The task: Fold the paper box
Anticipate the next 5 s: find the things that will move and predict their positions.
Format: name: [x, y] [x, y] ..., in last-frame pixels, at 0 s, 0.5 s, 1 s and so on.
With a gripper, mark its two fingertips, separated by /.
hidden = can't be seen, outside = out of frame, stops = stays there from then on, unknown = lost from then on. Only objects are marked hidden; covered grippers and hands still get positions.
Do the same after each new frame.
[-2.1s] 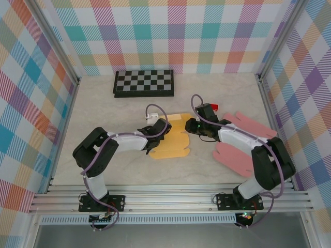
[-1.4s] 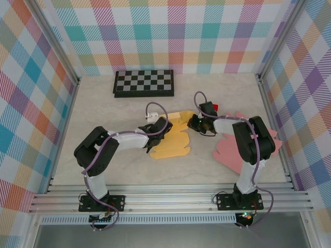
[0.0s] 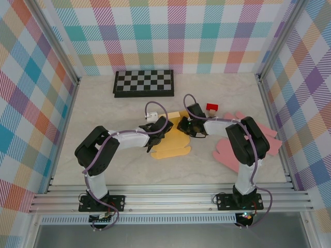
yellow paper box: [171, 134] [171, 134] [171, 134] [171, 135] [173, 134] [175, 132] [177, 131] stops
robot's left gripper: [152, 129]/[153, 129] [152, 129]/[153, 129] [153, 128]/[154, 128] [155, 128]/[155, 128] [156, 128]/[157, 128] [158, 127]/[158, 127] [159, 128]/[159, 128] stops
robot's right gripper: [178, 128]/[180, 129] [194, 113]/[199, 114] [198, 121]/[204, 117] [188, 125]/[193, 120] [184, 124]/[189, 119] [181, 120]/[186, 118] [184, 117]/[185, 117] [189, 117]/[192, 117] [189, 120]/[195, 119] [186, 115]/[194, 113] [186, 123]/[193, 120]

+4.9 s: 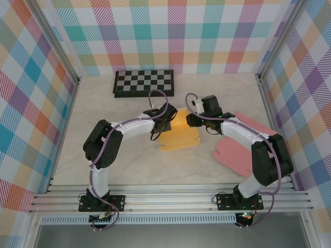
robot's left gripper: [160, 126]/[161, 126] [160, 125]/[161, 125] [161, 124]/[162, 124] [159, 123]/[159, 123] [157, 124]/[157, 124] [157, 124]/[157, 124] [157, 124]/[157, 124] [155, 126]/[161, 127] [148, 121]/[157, 119] [155, 119]/[159, 118] [144, 131]/[152, 128]
robot's right gripper: [188, 119]/[196, 116] [188, 123]/[192, 122] [191, 120]/[191, 120] [190, 111]/[198, 110] [186, 112]/[192, 112] [186, 115]/[191, 115] [184, 115]/[188, 116] [184, 115]/[186, 116] [184, 115]/[187, 116] stops

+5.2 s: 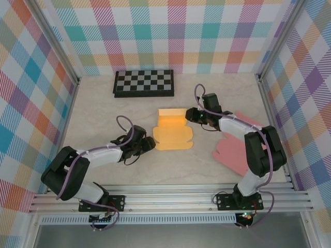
yellow paper box: [173, 129] [174, 128] [176, 128] [175, 129] [174, 131] [174, 131] [174, 128] [175, 125] [197, 132] [217, 137] [210, 138]
robot's left gripper: [145, 148]/[153, 144] [153, 151]/[162, 145] [170, 148]/[179, 143] [161, 145]/[171, 138] [143, 151]/[153, 145] [142, 151]/[153, 144] [141, 150]/[152, 144] [136, 147]/[148, 141] [119, 137]/[131, 131] [114, 136]/[127, 130] [107, 141]/[120, 135]
robot's right gripper: [187, 115]/[190, 116] [189, 114]/[192, 115] [193, 117]/[196, 119] [195, 120]/[199, 121] [197, 140]/[201, 141] [195, 142]/[200, 143] [190, 148]/[195, 149] [192, 138]/[192, 138] [210, 102]/[210, 102] [208, 109]/[208, 109] [195, 115]/[195, 101]

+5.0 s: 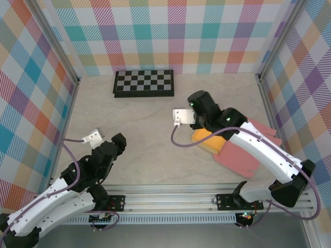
yellow paper box: [210, 138] [206, 133] [202, 128] [186, 126] [171, 130] [169, 132] [169, 132] [169, 132] [169, 132] [169, 134] [169, 135]
robot's left gripper: [107, 141]/[120, 135] [114, 140]/[128, 134] [120, 138]/[133, 133] [123, 126]/[138, 126] [122, 131]/[136, 131] [128, 131]/[141, 130] [130, 124]/[144, 113] [140, 129]/[151, 114] [147, 133]/[157, 118] [139, 125]/[154, 113] [149, 132]/[162, 119]
robot's right gripper: [193, 115]/[192, 103] [213, 122]/[218, 109] [215, 118]/[215, 118] [188, 112]/[188, 112] [169, 121]/[168, 116] [180, 105]/[186, 95] [190, 101]/[202, 103] [181, 103]/[192, 107] [174, 113]/[185, 118] [173, 116]/[183, 122] [173, 119]/[183, 125]

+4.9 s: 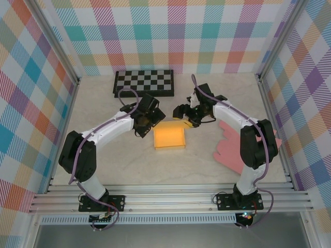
robot's left gripper: [147, 131]/[161, 118] [150, 131]/[163, 117] [145, 128]/[156, 118] [148, 109]/[162, 114] [166, 117]/[167, 129] [168, 123]/[168, 123] [167, 122]/[167, 123] [167, 123]/[167, 123] [167, 123]/[167, 123] [159, 108]/[163, 116] [118, 99]/[132, 92]
robot's right gripper: [173, 118]/[183, 124] [168, 120]/[178, 127] [176, 120]/[189, 121] [185, 133]/[195, 125] [185, 133]/[193, 125] [186, 135]/[194, 128] [191, 131]/[196, 122] [181, 132]/[184, 122] [177, 132]/[177, 126] stops

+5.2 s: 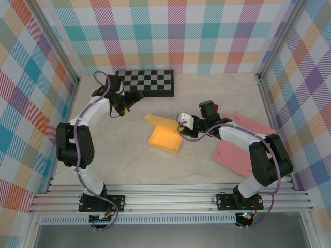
yellow paper box: [165, 134] [165, 135] [163, 136] [159, 139] [157, 141] [155, 142] [155, 141] [155, 140] [155, 138] stops
robot's left gripper: [130, 109]/[142, 99] [153, 121]/[166, 111] [154, 125]/[165, 117] [145, 137]/[156, 133] [141, 141]/[152, 136] [140, 145]/[151, 139] [132, 138]/[145, 132] [133, 134]/[146, 129] [133, 136]/[146, 131] [134, 143]/[148, 135] [140, 138]/[154, 126]
robot's right gripper: [178, 130]/[178, 128] [179, 129]/[179, 128] [177, 130]/[177, 129] [179, 136]/[180, 130] [177, 126]/[183, 123] [168, 142]/[176, 142] [166, 136]/[174, 133] [167, 124]/[173, 117] [169, 117]/[178, 114] [168, 137]/[177, 137] [167, 139]/[176, 138]

